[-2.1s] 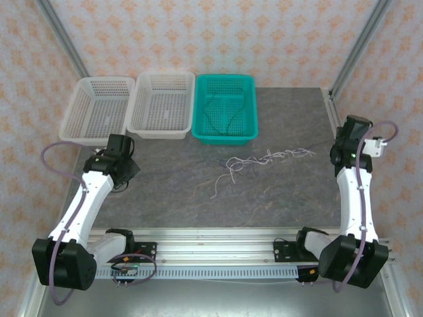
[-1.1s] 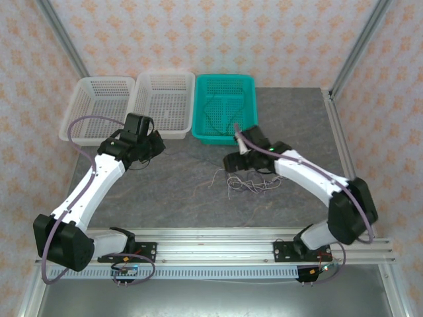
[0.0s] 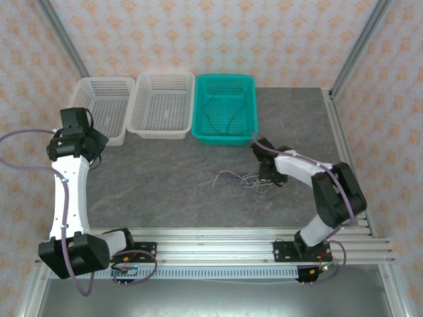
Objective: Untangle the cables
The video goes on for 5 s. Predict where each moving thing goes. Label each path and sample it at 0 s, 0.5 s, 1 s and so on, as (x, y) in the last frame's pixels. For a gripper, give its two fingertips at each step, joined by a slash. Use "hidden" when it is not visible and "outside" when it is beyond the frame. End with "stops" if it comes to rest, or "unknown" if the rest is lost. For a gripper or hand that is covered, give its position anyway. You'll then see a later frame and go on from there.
white cable: (254, 181) (256, 180) (254, 193) (254, 193) (254, 193) (254, 193) (250, 190) (242, 183) (244, 179) (255, 176) (254, 179)
short purple cable: (173, 165) (165, 171) (171, 169) (172, 168) (175, 168) (175, 168) (176, 166) (177, 162) (168, 159) (145, 160) (142, 98)
long purple cable: (246, 179) (235, 181) (234, 186) (237, 185) (237, 185) (237, 185) (235, 181) (234, 176) (240, 176) (247, 173) (242, 182)
black cable: (268, 178) (266, 170) (263, 173) (262, 173) (262, 173) (262, 173) (257, 171) (248, 167) (247, 164) stops
robot's left gripper: (96, 146)/(96, 146) (103, 149)/(103, 149) (117, 141)/(117, 141) (111, 149)/(119, 140) (146, 165)/(156, 151) (192, 173)/(200, 159) (201, 167)/(201, 167) (184, 154)/(184, 154) (160, 151)/(160, 151) (125, 138)/(125, 138) (117, 79)/(117, 79)
robot's right gripper: (275, 177)/(275, 177) (280, 167)/(293, 171) (214, 185)/(227, 169) (216, 188)/(216, 188) (216, 186)/(216, 185) (214, 184)/(214, 184) (216, 183)/(216, 182) (212, 163)/(213, 162) (254, 182)/(255, 180) (275, 180)/(276, 178) (258, 171)/(272, 161)

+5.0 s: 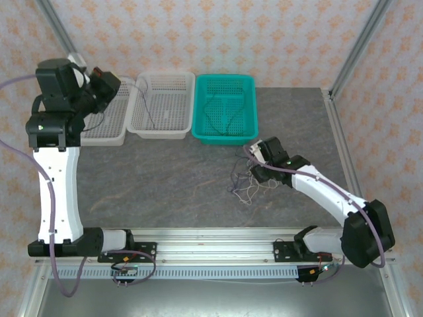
white cable: (254, 179) (254, 180) (254, 180) (254, 180) (253, 179) (252, 179) (251, 179) (251, 179) (252, 174) (248, 167) (247, 172)
short purple cable: (142, 98) (159, 83) (161, 100) (167, 112) stops
long purple cable: (242, 182) (243, 184) (243, 184) (243, 184) (243, 184) (243, 184) (243, 184) (243, 184) (245, 183) (247, 175) (249, 171)
black cable: (247, 162) (247, 162) (247, 162) (247, 162) (247, 162) (247, 162) (247, 162) (247, 162) (251, 157) (253, 152) (253, 151)
robot's left gripper: (117, 80)/(117, 80) (135, 50)/(135, 50) (148, 80)/(149, 79) (136, 89)/(152, 79) (197, 130)/(213, 127) (223, 163)/(238, 164) (232, 150)/(241, 150) (239, 149)/(239, 149) (251, 137)/(251, 137) (255, 129)/(255, 129) (259, 120)/(259, 120)
robot's right gripper: (259, 171)/(272, 161) (254, 164)/(274, 151) (258, 165)/(279, 153) (259, 166)/(280, 154) (249, 164)/(270, 165) (258, 169)/(276, 177) (263, 166)/(281, 175) (264, 166)/(282, 175) (257, 162)/(275, 170) (244, 145)/(261, 146) (248, 140)/(258, 140)

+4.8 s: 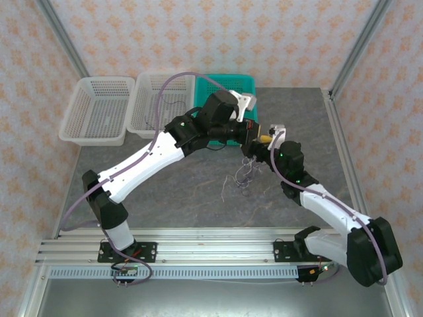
white cable: (245, 170) (250, 176) (250, 177) (242, 177) (238, 177) (235, 178) (232, 178) (230, 179) (228, 179) (232, 183) (235, 184)
long purple cable: (247, 173) (252, 168) (251, 168) (247, 169) (244, 171) (240, 173) (236, 174) (233, 172) (231, 166) (226, 144) (205, 116)
black cable: (252, 154) (254, 147) (251, 157) (246, 162) (242, 166) (239, 168) (235, 171) (234, 173) (233, 175) (239, 180) (242, 182)
robot's left gripper: (258, 129)/(258, 129) (244, 94)/(244, 94) (224, 95)/(224, 95) (226, 95)/(226, 95) (188, 101)/(188, 101) (169, 141)/(184, 141) (207, 123)/(220, 142) (226, 138)/(227, 141) (234, 128)/(234, 128) (215, 93)/(215, 93) (164, 47)/(164, 47)
robot's right gripper: (245, 138)/(261, 137) (254, 157)/(260, 157) (247, 159)/(266, 154) (233, 139)/(245, 129) (228, 137)/(228, 136) (231, 137)/(231, 137) (227, 145)/(227, 144) (226, 147)/(227, 147) (226, 149)/(227, 147) (233, 165)/(235, 163) (238, 166)/(241, 164)

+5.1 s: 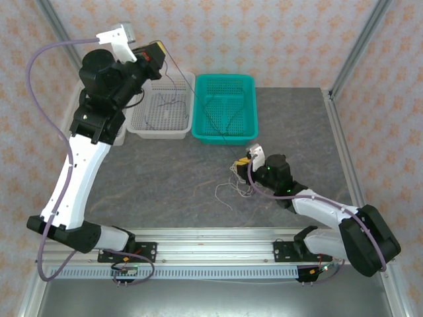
white cable: (235, 184) (229, 178) (226, 180) (215, 178) (213, 172) (214, 170) (221, 174) (224, 176) (224, 176) (223, 173) (190, 157)
long purple cable: (200, 111) (197, 109) (195, 123) (186, 123) (178, 121) (169, 153) (172, 175) (172, 184) (172, 184) (170, 184) (156, 183)
black cable: (243, 182) (235, 173) (231, 175) (218, 174) (217, 173) (219, 173) (225, 172) (227, 172) (227, 172) (225, 170) (192, 154)
robot's left gripper: (158, 42)/(158, 42) (160, 21)/(160, 21) (182, 70)/(182, 70) (175, 59)/(175, 59) (153, 59)/(153, 59) (122, 121)/(123, 121) (116, 167)/(138, 160) (175, 160)/(188, 170) (199, 171)/(208, 176) (206, 159)/(206, 159) (181, 134)/(181, 134)
robot's right gripper: (237, 163)/(241, 161) (239, 168)/(239, 168) (229, 166)/(242, 154) (209, 180)/(213, 163) (210, 176)/(213, 169) (224, 175)/(225, 175) (236, 167)/(236, 167) (234, 166)/(235, 166) (234, 166)/(234, 165) (241, 163)/(241, 163) (253, 173)/(255, 172)

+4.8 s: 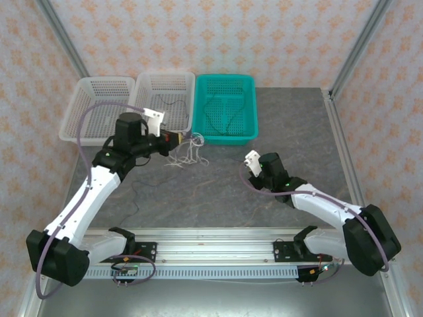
white cable: (188, 151) (193, 168) (200, 180) (199, 178) (200, 184) (206, 189) (210, 193) (211, 193) (212, 193) (212, 193) (211, 188)
long purple cable: (155, 180) (157, 187) (159, 190) (163, 184) (175, 149) (166, 106) (159, 71) (158, 73) (163, 93) (169, 114) (169, 114)
black cable: (190, 147) (195, 164) (203, 174) (206, 174) (211, 180) (219, 185) (225, 189) (225, 188) (226, 188) (227, 188) (222, 180)
robot's left gripper: (181, 136)/(181, 136) (191, 151)/(191, 151) (206, 161)/(207, 161) (208, 155)/(208, 155) (186, 100)/(186, 100) (159, 26)/(159, 26) outside outside (159, 52)/(159, 52) (144, 73)/(167, 72) (172, 100)/(194, 106)
robot's right gripper: (254, 169)/(254, 169) (231, 170)/(245, 152) (204, 169)/(208, 152) (199, 163)/(200, 162) (211, 181)/(212, 180) (219, 191)/(219, 189) (230, 196)/(230, 195) (230, 194)/(231, 193) (231, 193)/(232, 192) (231, 192)/(232, 190) (227, 183)/(228, 182)

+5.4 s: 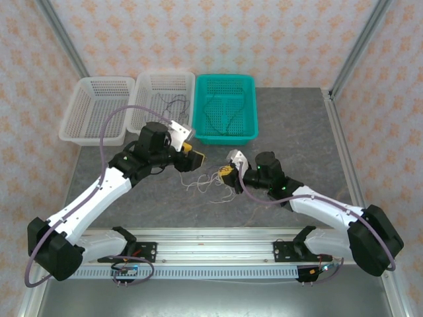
white cable: (210, 183) (211, 184) (212, 184) (213, 178) (212, 159) (213, 171) (214, 173) (211, 162) (204, 166) (203, 170) (203, 174)
black cable: (217, 174) (217, 174) (216, 175) (217, 169) (216, 150) (216, 162) (215, 161) (214, 144) (210, 137) stops
robot's left gripper: (191, 148)/(203, 156) (205, 166)/(211, 175) (209, 166)/(213, 172) (211, 168)/(211, 168) (215, 138)/(215, 138) (218, 153)/(218, 153) (213, 150)/(213, 150) (213, 124)/(213, 124) (210, 120)/(210, 120) (212, 134)/(212, 134) (212, 132)/(212, 132)
robot's right gripper: (220, 174)/(220, 172) (216, 176)/(217, 174) (217, 173)/(218, 171) (221, 176)/(223, 172) (228, 188)/(232, 180) (224, 163)/(233, 150) (211, 155)/(213, 152) (223, 184)/(224, 182) (230, 176)/(236, 167) (214, 166)/(219, 158) (203, 160)/(206, 155)

